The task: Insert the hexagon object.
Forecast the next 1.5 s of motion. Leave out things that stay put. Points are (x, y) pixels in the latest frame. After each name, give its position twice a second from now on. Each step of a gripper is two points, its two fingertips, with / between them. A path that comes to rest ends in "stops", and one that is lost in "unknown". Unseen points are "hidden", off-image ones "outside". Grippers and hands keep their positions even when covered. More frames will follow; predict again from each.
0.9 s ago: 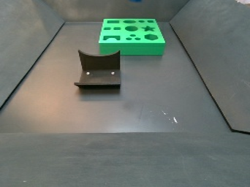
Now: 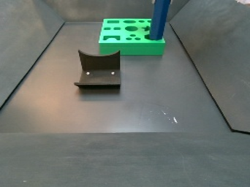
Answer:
blue hexagonal peg: (160, 17) (155, 18) (152, 20) (152, 21)
robot gripper: (153, 4)/(171, 4) (148, 10)/(165, 10) (144, 16)/(161, 16) (144, 20)/(161, 21)

